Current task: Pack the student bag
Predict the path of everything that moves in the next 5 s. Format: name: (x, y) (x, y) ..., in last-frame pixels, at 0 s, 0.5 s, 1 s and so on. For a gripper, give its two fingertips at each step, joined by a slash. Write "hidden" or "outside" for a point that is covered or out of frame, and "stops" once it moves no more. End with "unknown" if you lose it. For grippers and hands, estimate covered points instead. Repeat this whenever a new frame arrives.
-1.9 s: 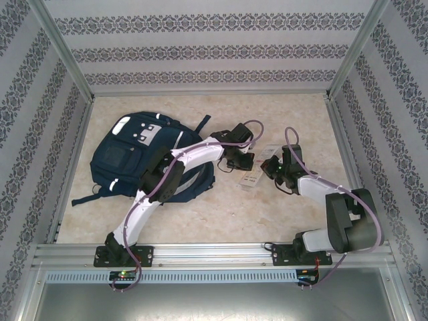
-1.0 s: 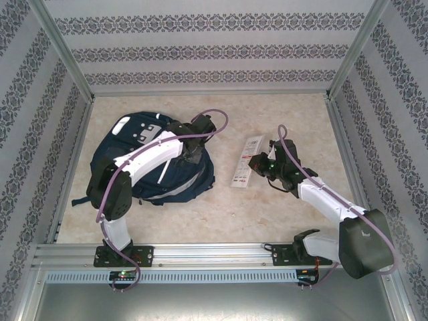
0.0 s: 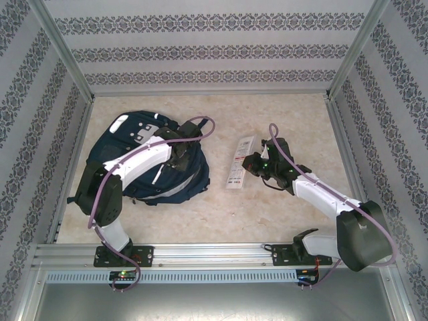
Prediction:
white printed book: (241, 162) (239, 161) (237, 162) (233, 161) (216, 155) (186, 153) (175, 156) hidden hidden hidden hidden
robot's left gripper: (169, 161)/(178, 165) (171, 161)/(179, 165) (173, 162)/(185, 167) (176, 162)/(176, 162) (165, 136)/(165, 136) (164, 132)/(165, 132) (164, 136)/(165, 136) (163, 137)/(174, 137) (132, 166)/(144, 162) (129, 189)/(139, 182) (128, 198)/(135, 189)
robot's right gripper: (243, 163)/(243, 163) (241, 162)/(241, 162) (240, 163)/(240, 163) (236, 163)/(236, 163) (220, 153)/(220, 153) (181, 146)/(181, 146) (165, 151)/(172, 158) (188, 158)/(197, 164) (193, 166)/(205, 170) (195, 156)/(201, 157) (203, 145)/(210, 146)

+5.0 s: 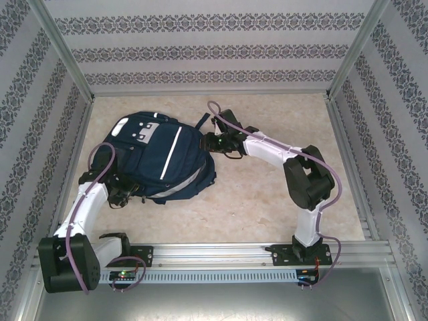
navy blue backpack: (154, 157) (154, 156) (160, 152) (166, 149) (171, 146) stops
robot's left gripper: (128, 198)/(135, 189) (135, 191)/(136, 189) (145, 183)/(146, 183) (168, 181)/(168, 181) (163, 182)/(167, 177) (159, 189)/(160, 187) (162, 187)/(163, 186) (162, 187)/(163, 186) (162, 187)/(163, 186) (161, 185)/(161, 185) (150, 186)/(150, 185)
robot's right gripper: (203, 145)/(210, 146) (189, 160)/(197, 159) (183, 170)/(192, 167) (182, 190)/(188, 188) (183, 192)/(189, 190) (181, 190)/(187, 189) (182, 188)/(188, 186) (183, 186)/(190, 184) (188, 184)/(189, 184) (194, 184)/(194, 184) (206, 180)/(206, 180)

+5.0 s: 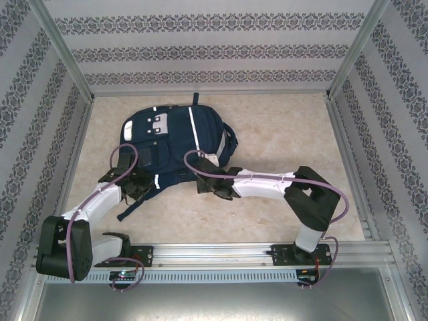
navy blue backpack: (173, 145) (174, 145) (175, 144) (175, 144) (166, 142) (147, 149) (151, 149) (154, 151) stops
robot's left gripper: (150, 186)/(150, 185) (165, 192)/(169, 185) (185, 190)/(194, 179) (193, 176)/(193, 175) (167, 175)/(168, 174) (136, 183)/(136, 182) (143, 182)/(144, 182) (155, 185)/(155, 184) stops
robot's right gripper: (206, 180)/(206, 180) (209, 179)/(209, 179) (208, 179)/(208, 179) (207, 179)/(207, 179) (202, 176)/(202, 176) (214, 177)/(214, 177) (191, 178)/(196, 176) (185, 183)/(193, 181) (186, 184)/(191, 183) (183, 182)/(189, 182) (182, 185)/(190, 184)

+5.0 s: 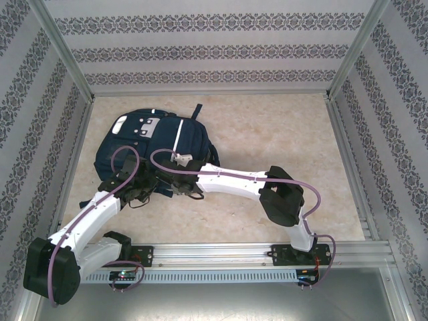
robot's right gripper: (182, 185)/(190, 184) (183, 184)/(189, 184) (181, 183)/(187, 183) (184, 184)/(189, 184) (184, 188)/(190, 186) (188, 185)/(195, 182) (190, 185)/(196, 182) (193, 182)/(194, 181) (192, 183)/(198, 180) (188, 185)/(194, 183) (189, 184)/(193, 182)

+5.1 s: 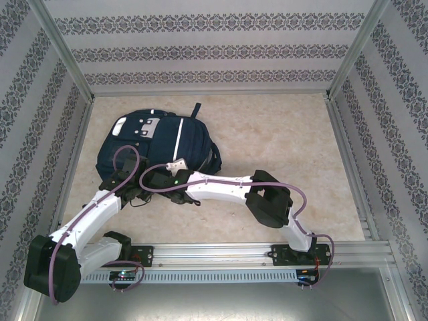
robot's left gripper: (159, 183)/(159, 183) (159, 183)/(159, 183) (160, 180)/(160, 179) (160, 180)/(160, 179) (160, 179)/(160, 179) (160, 180)/(160, 179) (160, 178)/(161, 177) (160, 178)/(161, 177) (160, 178)/(161, 177) (151, 178)/(151, 177) (137, 172)/(139, 169)
robot's right gripper: (190, 184)/(194, 182) (192, 182)/(196, 180) (193, 182)/(199, 178) (192, 180)/(197, 177) (194, 179)/(198, 177) (196, 178)/(197, 178) (201, 176)/(201, 176) (200, 176)/(203, 175) (201, 175)/(201, 175) (206, 172)/(206, 172) (197, 174)/(197, 174)

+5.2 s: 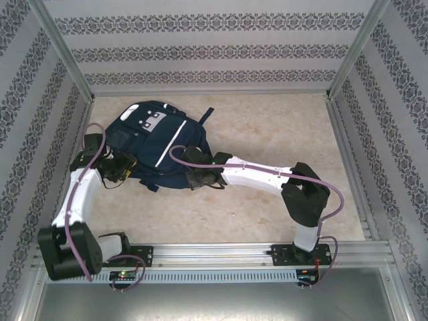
navy blue backpack: (156, 145) (154, 150) (154, 151) (154, 152) (154, 152) (154, 152) (153, 152) (153, 152) (153, 154) (152, 157) (145, 153)
robot's left gripper: (130, 170)/(135, 163) (160, 189)/(166, 180) (172, 186)/(173, 184) (168, 184)/(168, 184) (151, 185)/(151, 184) (131, 185)/(135, 179) (157, 189)/(162, 180) (168, 190)/(172, 179) (160, 187)/(160, 186) (154, 188)/(154, 188) (149, 182)/(149, 182)
robot's right gripper: (197, 178)/(197, 178) (192, 187)/(192, 187) (191, 189)/(191, 189) (199, 185)/(199, 185) (208, 177)/(208, 177) (194, 183)/(194, 183) (192, 186)/(192, 186) (190, 186)/(190, 186) (193, 181)/(193, 181) (202, 164)/(202, 164) (195, 151)/(195, 151)

